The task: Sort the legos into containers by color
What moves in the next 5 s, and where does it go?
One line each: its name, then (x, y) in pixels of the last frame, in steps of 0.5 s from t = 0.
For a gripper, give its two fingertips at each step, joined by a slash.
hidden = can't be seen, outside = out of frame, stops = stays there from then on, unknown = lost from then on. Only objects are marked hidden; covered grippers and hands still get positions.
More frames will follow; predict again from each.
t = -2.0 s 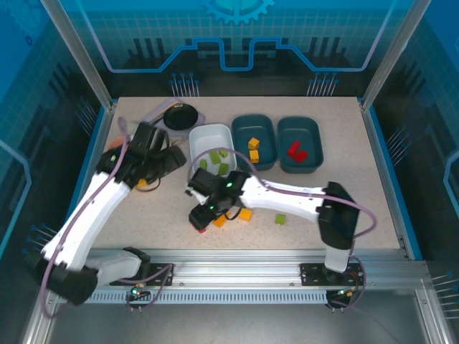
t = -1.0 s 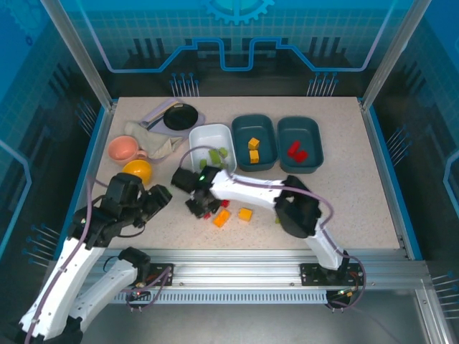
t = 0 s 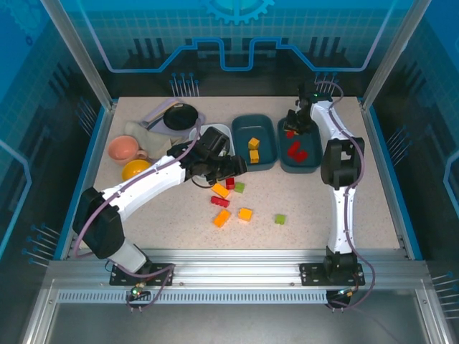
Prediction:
rectangular orange lego: (222, 218) (222, 218) (222, 218) (222, 218) (228, 198) (249, 159) (264, 154) stops
robot's left gripper: (225, 177)/(243, 171) (216, 200)/(234, 199) (211, 213)/(229, 217) (215, 219)/(227, 223) (220, 205)/(229, 207) (249, 156)/(257, 155) (260, 158)/(269, 154) (261, 149)/(275, 143) (197, 170)/(212, 159) (170, 217)/(184, 204) (170, 217)/(184, 205)
robot's right gripper: (287, 130)/(291, 132) (285, 127)/(297, 132) (267, 162)/(281, 165) (271, 201)/(284, 204) (268, 190)/(281, 192) (279, 149)/(290, 156) (284, 143)/(295, 152) (283, 154)/(296, 160) (235, 205)/(249, 197) (220, 214)/(231, 201) (220, 209)/(225, 203)

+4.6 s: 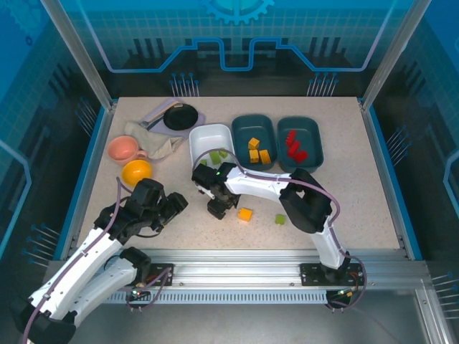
small green lego: (280, 219) (280, 219) (280, 219) (280, 219) (280, 219) (280, 219) (280, 219) (280, 219) (278, 217) (251, 188) (224, 158)
robot's left gripper: (170, 217)/(184, 204) (170, 217)/(184, 205) (196, 199)/(212, 191) (236, 175)/(252, 169) (251, 168)/(267, 162) (259, 188)/(277, 186) (266, 219)/(286, 224) (275, 219)/(291, 224) (275, 215)/(283, 218) (232, 162)/(240, 161) (206, 143)/(213, 140)
robot's right gripper: (220, 213)/(230, 201) (221, 208)/(224, 203) (254, 170)/(260, 169) (299, 138)/(305, 139) (300, 137)/(309, 138) (295, 126)/(309, 128) (307, 181)/(324, 189) (315, 192)/(330, 200) (311, 191)/(326, 199) (264, 177)/(276, 179) (232, 151)/(243, 153)

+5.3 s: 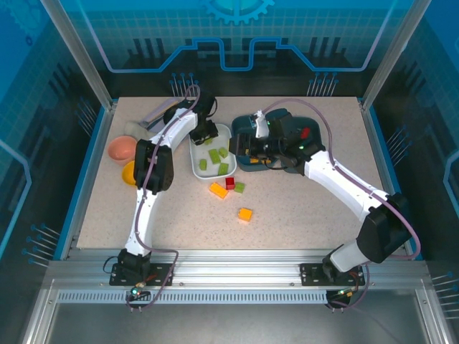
square red lego: (229, 183) (229, 183) (229, 183) (229, 184) (237, 181) (280, 161) (307, 147) (309, 146) (309, 147) hidden (309, 146)
robot's left gripper: (202, 142)/(211, 138) (201, 140)/(217, 133) (190, 192)/(206, 181) (188, 200)/(204, 189) (191, 202)/(207, 191) (219, 189)/(236, 180) (232, 181)/(248, 173) (217, 192)/(235, 184) (210, 204)/(224, 193) (215, 197)/(227, 186) (216, 198)/(221, 193)
robot's right gripper: (229, 146)/(241, 149) (233, 169)/(247, 168) (225, 189)/(240, 185) (223, 185)/(235, 182) (227, 183)/(234, 181) (283, 156)/(290, 157) (305, 138)/(312, 139) (299, 138)/(314, 140) (270, 162)/(285, 161) (271, 181)/(285, 179) (271, 183)/(285, 181)

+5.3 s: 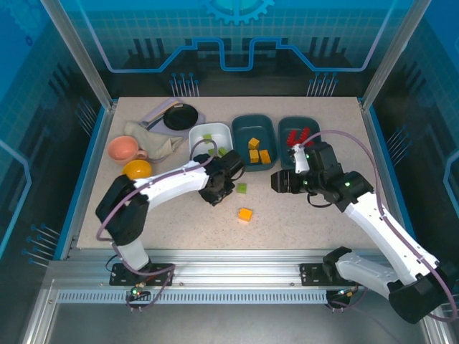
long orange lego: hidden (242, 157) (246, 148) (241, 150) hidden hidden (241, 150) hidden (241, 150) stops
square green lego: (242, 188) (242, 188) (242, 188) (242, 188) (242, 188) hidden (242, 188) (236, 170) (220, 144) stops
robot's left gripper: (216, 199)/(222, 194) (240, 153)/(248, 150) (241, 149)/(249, 146) (242, 148)/(255, 143) (231, 172)/(249, 166) (232, 191)/(251, 189) (237, 188)/(245, 188) (234, 173)/(242, 172) (209, 140)/(216, 137) (212, 143)/(224, 137) (202, 148)/(220, 137)
robot's right gripper: (273, 180)/(286, 179) (277, 153)/(289, 158) (276, 147)/(286, 155) (276, 146)/(287, 153) (269, 179)/(282, 179) (271, 191)/(284, 190) (272, 191)/(285, 190) (272, 176)/(284, 176) (256, 156)/(267, 159) (252, 156)/(263, 160) (244, 203)/(258, 194)

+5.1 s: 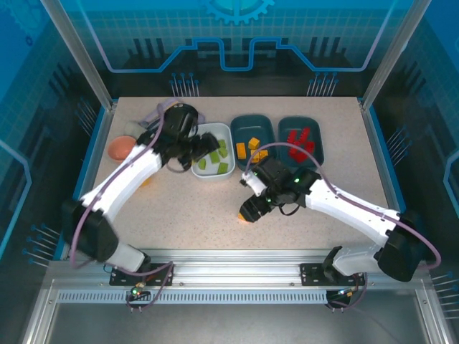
square orange lego: (245, 214) hidden hidden hidden hidden (256, 135) stops
robot's left gripper: (198, 160)/(215, 148) (177, 212)/(192, 197) (176, 213)/(191, 197) (184, 205)/(199, 189) (198, 168)/(212, 150) (203, 153)/(217, 136) (195, 158)/(212, 142) (151, 171)/(177, 160) (142, 179)/(168, 175) (147, 163)/(171, 160) (147, 164)/(171, 162)
robot's right gripper: (245, 213)/(259, 201) (243, 226)/(255, 210) (245, 223)/(252, 212) (247, 188)/(253, 183) (250, 132)/(257, 132) (250, 136)/(261, 137) (258, 121)/(283, 122) (311, 165)/(339, 169) (305, 174)/(331, 174) (301, 164)/(325, 163) (299, 160)/(323, 158)

